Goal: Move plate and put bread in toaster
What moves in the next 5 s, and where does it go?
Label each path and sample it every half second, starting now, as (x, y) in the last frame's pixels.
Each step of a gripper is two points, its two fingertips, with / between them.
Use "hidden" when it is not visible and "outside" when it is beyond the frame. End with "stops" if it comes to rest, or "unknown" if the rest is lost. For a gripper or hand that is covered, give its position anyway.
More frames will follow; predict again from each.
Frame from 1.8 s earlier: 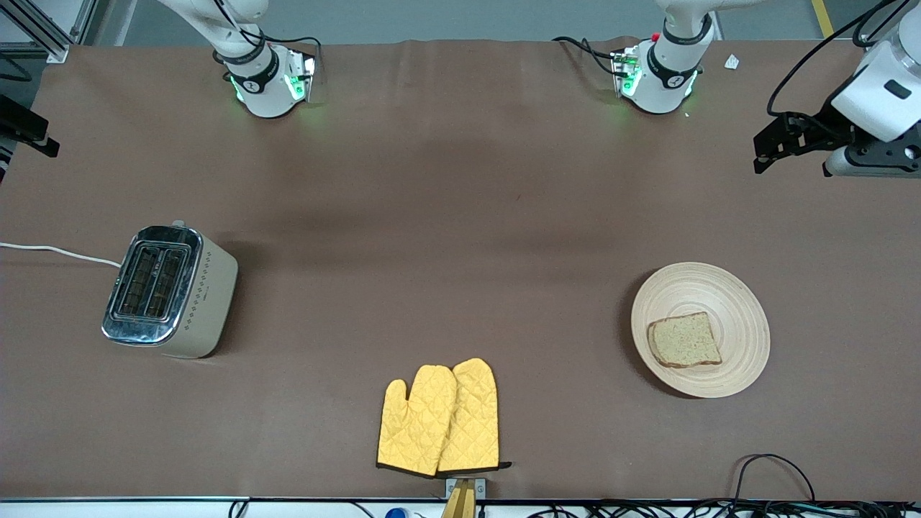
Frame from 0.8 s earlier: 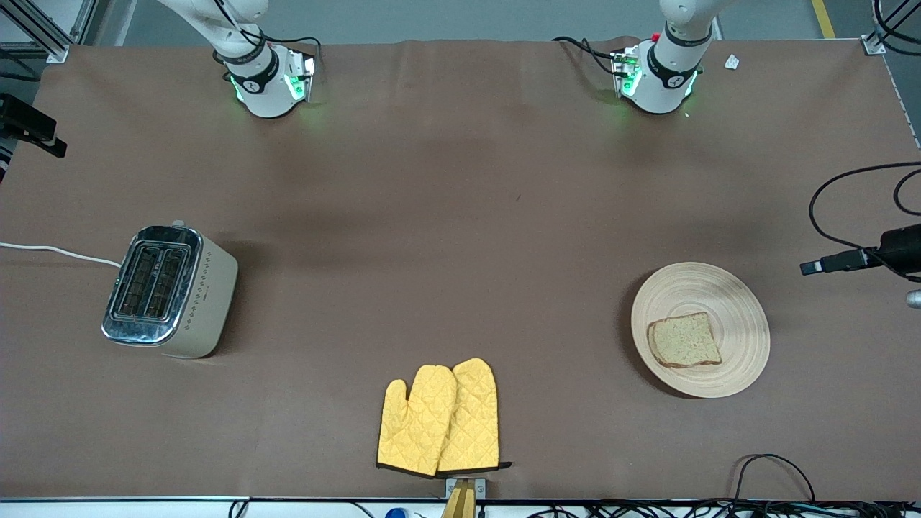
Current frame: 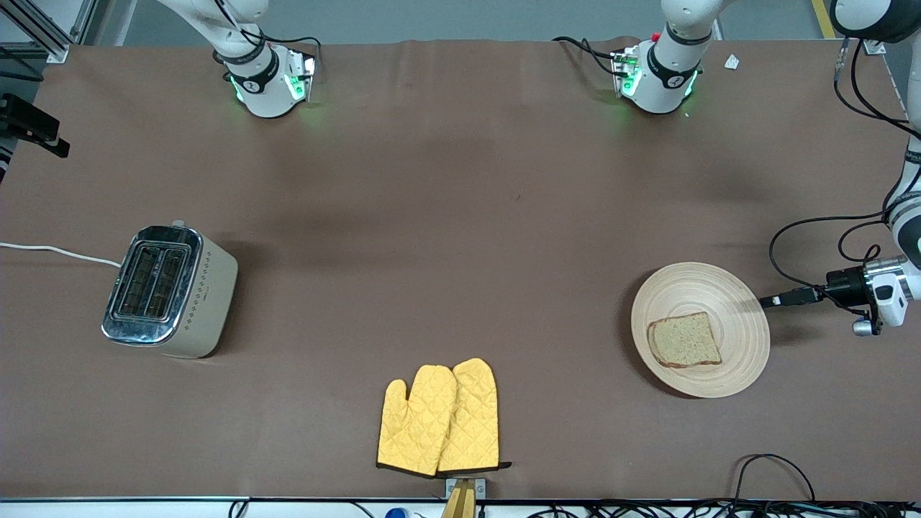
round wooden plate: (699, 329) (698, 331) (697, 333) (663, 325) (572, 301) (480, 277) (410, 259) (391, 254) (384, 252) (391, 267) (394, 276)
slice of bread: (685, 340) (683, 342) (682, 344) (647, 336) (555, 311) (462, 285) (392, 266) (374, 262) (368, 259) (374, 275) (378, 285)
robot's left gripper: (762, 304)/(770, 302) (756, 310)/(761, 308) (753, 312)/(754, 312) (741, 314)/(742, 314) (671, 306)/(672, 307) (562, 280)/(563, 282) (464, 258)/(466, 259) (446, 251)/(448, 252) (439, 245)/(441, 247) (450, 266)/(452, 267) (451, 272)/(462, 278)
robot's right gripper: outside/(66, 152) outside/(67, 152) outside/(67, 152) outside/(67, 152) outside/(67, 152) (0, 153)/(67, 152) (3, 163)/(69, 162) (86, 222)/(137, 219) (156, 248)/(198, 250) (224, 239)/(265, 249) (235, 234)/(275, 245)

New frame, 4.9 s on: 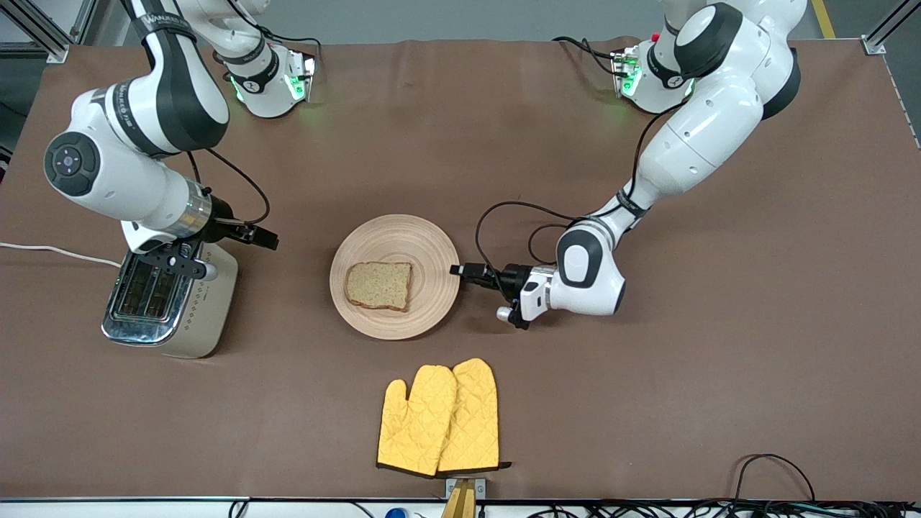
robot's left gripper: (449, 269)/(458, 275) (471, 298)/(495, 302) (597, 317)/(634, 312) (748, 275)/(794, 260) (805, 217)/(864, 208) (779, 179)/(844, 173) (776, 148)/(838, 141) (777, 144)/(838, 138) (777, 149)/(839, 144) stops
robot's right gripper: (235, 233)/(275, 244) (280, 252)/(317, 263) (302, 260)/(340, 266) (314, 268)/(347, 271) (319, 272)/(345, 274) (329, 275)/(355, 276) (334, 279)/(359, 280) (340, 279)/(361, 280) (345, 281)/(356, 281) (349, 282)/(350, 282) (353, 277)/(354, 277)

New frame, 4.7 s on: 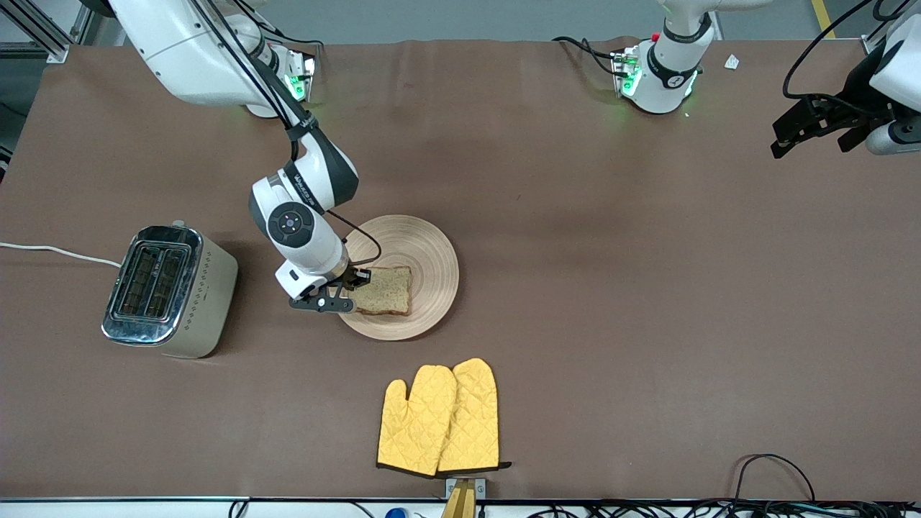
slice of bread: (380, 291) (359, 283) (250, 265) (167, 272) hidden hidden hidden hidden (155, 289) stops
robot's right gripper: (350, 286)/(351, 286) (330, 265)/(332, 265) (211, 238)/(213, 238) (110, 244)/(112, 245) (102, 253)/(104, 253) (96, 262)/(98, 262) (110, 267)/(112, 268) (120, 268)/(139, 273) (123, 261)/(176, 275) (119, 243)/(176, 260) (46, 221)/(107, 230)

